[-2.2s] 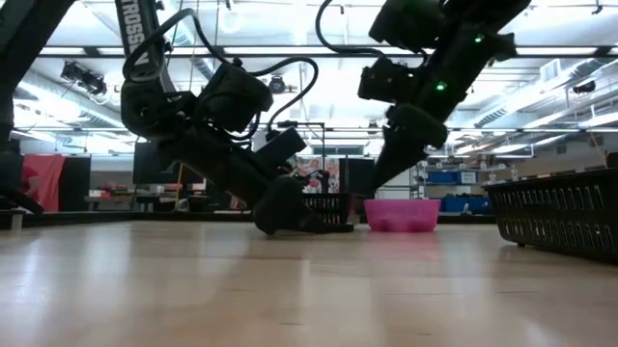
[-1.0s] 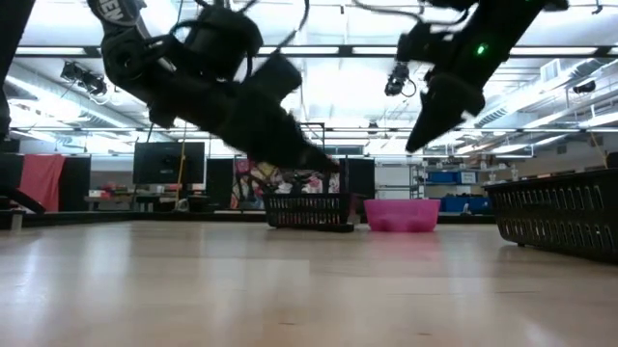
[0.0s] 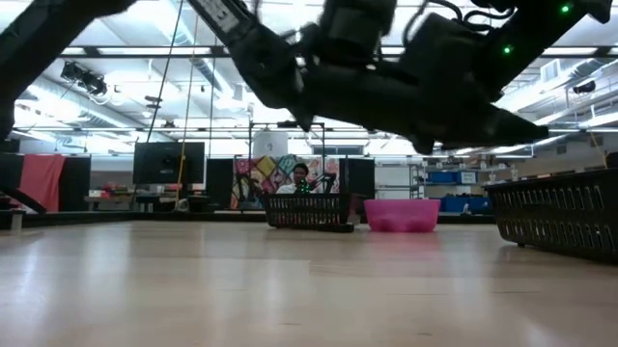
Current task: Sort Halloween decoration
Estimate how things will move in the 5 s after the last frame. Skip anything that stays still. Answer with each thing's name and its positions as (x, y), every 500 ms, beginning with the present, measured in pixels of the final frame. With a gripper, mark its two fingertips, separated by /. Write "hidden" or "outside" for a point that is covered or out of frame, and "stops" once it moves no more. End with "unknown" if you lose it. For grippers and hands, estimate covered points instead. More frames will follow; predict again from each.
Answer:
black stick-shaped decoration: (325, 227) (325, 227) (325, 227) (325, 227) (325, 227) (325, 227) (325, 227) (329, 228) (333, 228) (336, 221) (338, 213)
robot's left gripper: (536, 129)/(537, 128) (557, 144)/(565, 142) (535, 160)/(548, 159) (409, 158)/(412, 159) (328, 217)/(332, 220) (326, 218)/(327, 228) (328, 221)/(327, 229) (329, 227)/(325, 237) (325, 231)/(325, 236) (325, 233)/(325, 235) (332, 216)/(332, 216)
robot's right gripper: (428, 128)/(436, 123) (427, 127)/(435, 123) (436, 127)/(443, 122) (438, 120)/(445, 116) (433, 115)/(439, 112) (430, 114)/(437, 113) (425, 109)/(431, 108) stops

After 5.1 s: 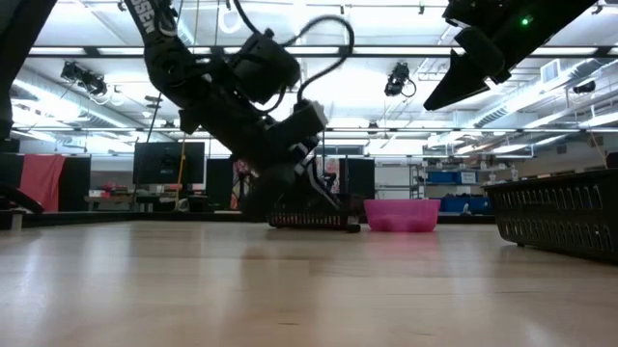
black stick-shaped decoration: (338, 211) (386, 149) (463, 104) hidden hidden hidden hidden hidden hidden hidden hidden
robot's left gripper: (336, 212)/(336, 213) (387, 159)/(387, 159) (457, 92)/(457, 92) (552, 108)/(554, 108) (528, 130)/(535, 128) (386, 167)/(390, 169) (339, 204)/(346, 208) (342, 222)/(352, 226) (344, 226)/(354, 229) (346, 227)/(353, 231) (354, 231)/(354, 231)
robot's right gripper: (425, 107)/(431, 107) (425, 107)/(431, 107) (443, 116)/(447, 114) (454, 104)/(459, 102) (453, 103)/(459, 102) (450, 101)/(456, 100) stops

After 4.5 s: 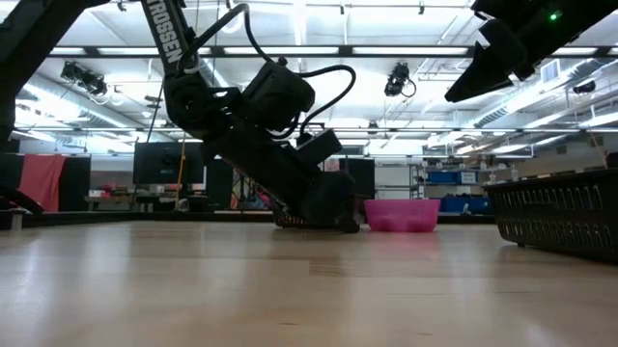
black stick-shaped decoration: (352, 228) (354, 227) (415, 187) (476, 147) hidden hidden hidden hidden hidden hidden hidden
robot's left gripper: (346, 227)/(353, 231) (354, 231)/(354, 231) (405, 184)/(405, 184) (548, 129)/(550, 129) (523, 113)/(535, 108) (367, 74)/(366, 69) (259, 57)/(256, 50) (212, 46)/(208, 37) (192, 74)/(190, 69) (186, 99)/(188, 94) (184, 104)/(186, 100)
robot's right gripper: (446, 98)/(452, 99) (447, 99)/(452, 99) (447, 99)/(452, 100) (447, 99)/(452, 99) (448, 99)/(453, 99) (448, 86)/(452, 87) (463, 31)/(464, 38) (487, 26)/(487, 34) (497, 31)/(497, 38) (486, 56)/(488, 62) (475, 78)/(476, 84)

